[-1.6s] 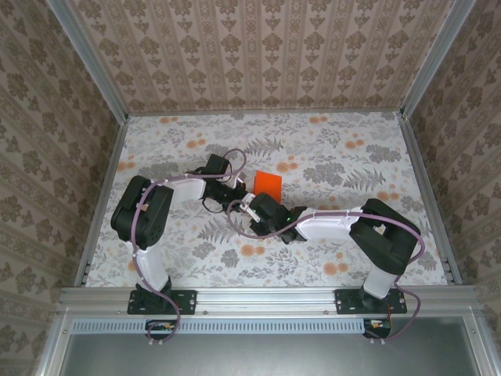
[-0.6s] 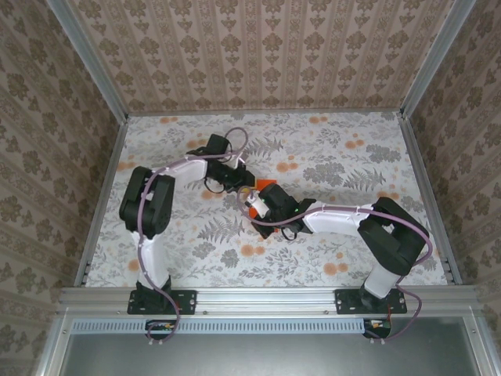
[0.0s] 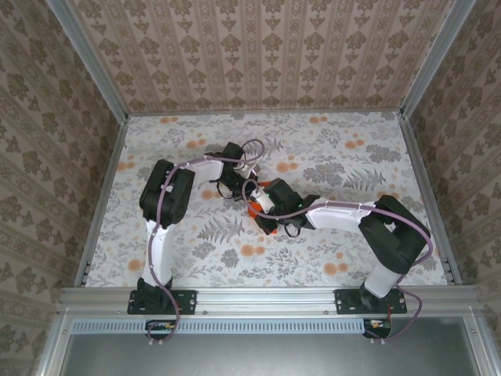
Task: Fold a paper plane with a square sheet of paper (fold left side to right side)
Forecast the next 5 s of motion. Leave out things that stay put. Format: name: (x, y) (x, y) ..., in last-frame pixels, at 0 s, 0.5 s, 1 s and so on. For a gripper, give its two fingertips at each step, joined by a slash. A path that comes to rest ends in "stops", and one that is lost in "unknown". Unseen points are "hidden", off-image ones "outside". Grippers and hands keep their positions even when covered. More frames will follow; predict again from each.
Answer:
robot's left gripper: (262, 201)/(263, 201) (262, 201)/(263, 201) (262, 201)/(263, 201) (262, 201)/(263, 201) (262, 201)/(262, 201) (262, 202)/(263, 201) (255, 197)/(259, 196) (252, 196)/(254, 195) (259, 206)/(261, 205) (256, 213)/(258, 213) (256, 214)/(257, 213)
robot's right gripper: (258, 220)/(258, 220) (266, 213)/(266, 213) (270, 210)/(270, 210) stops

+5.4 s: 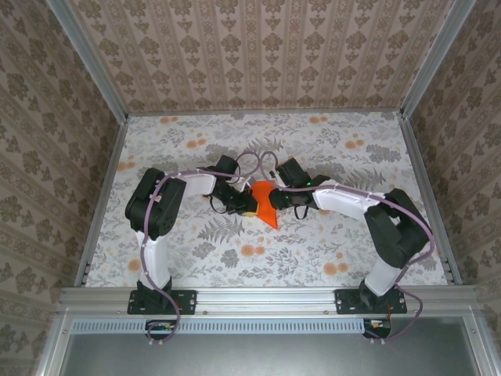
robot's right gripper: (273, 200)/(279, 198) (263, 219)/(263, 219) (262, 219)/(262, 219) (266, 224)/(266, 224) (267, 225)/(267, 225) (272, 229)/(272, 229) (278, 232)/(278, 233) (272, 222)/(272, 222) stops

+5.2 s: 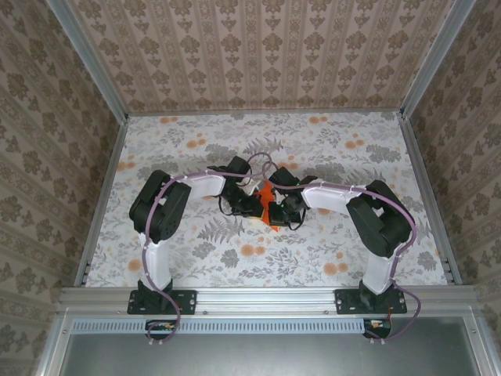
robot's left gripper: (260, 218)/(261, 218) (255, 214)/(255, 214) (244, 208)/(244, 208) (230, 195)/(237, 194) (233, 206)/(242, 201) (240, 208)/(248, 204) (250, 205)/(256, 202) (254, 199)/(258, 197) (255, 196)/(259, 194) (253, 196)/(260, 193) (240, 189)/(247, 184)
robot's right gripper: (274, 225)/(274, 225) (274, 225)/(274, 225) (274, 225)/(274, 225) (274, 216)/(278, 216) (272, 204)/(281, 202) (274, 203)/(280, 202) (276, 203)/(283, 201) (276, 205)/(288, 201) (262, 219)/(274, 212) (267, 216)/(272, 213) (267, 215)/(268, 215)

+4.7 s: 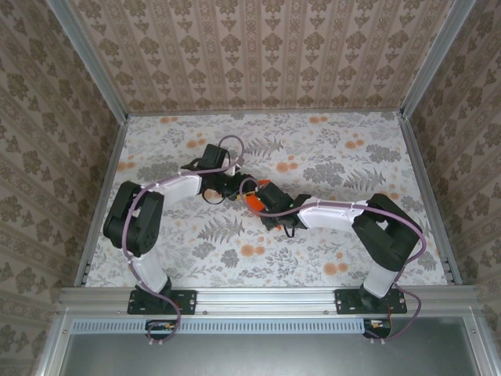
robot's left gripper: (250, 194)/(257, 190) (238, 195)/(245, 191) (248, 206)/(255, 202) stops

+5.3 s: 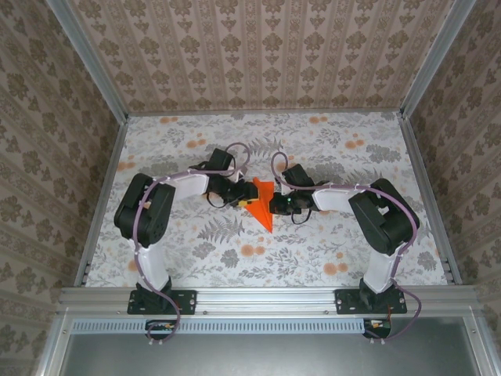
robot's left gripper: (250, 202)/(258, 199) (266, 191)/(268, 190) (265, 200)/(267, 199) stops
robot's right gripper: (271, 210)/(271, 210) (271, 210)/(271, 210) (271, 210)/(271, 210) (270, 210)/(272, 210) (270, 204)/(273, 204) (262, 219)/(263, 219) (264, 222)/(266, 222) (265, 223)/(266, 223) (266, 226)/(268, 226) (269, 230)/(270, 230) (274, 236)/(274, 236)

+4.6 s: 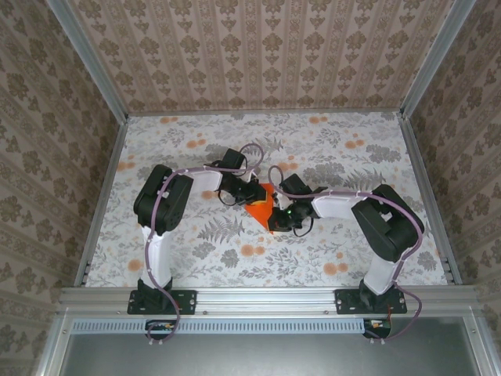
robot's left gripper: (264, 202)/(266, 201) (264, 202)/(266, 201) (264, 202)/(266, 201) (263, 202)/(266, 201) (260, 196)/(262, 195) (251, 183)/(253, 182) (239, 178)/(242, 177) (258, 199)/(260, 199) (265, 211)/(267, 211) (264, 213)/(266, 212) (263, 206)/(265, 205)
robot's right gripper: (270, 231)/(270, 231) (276, 238)/(276, 238) (266, 220)/(266, 220) (269, 221)/(269, 221) stops

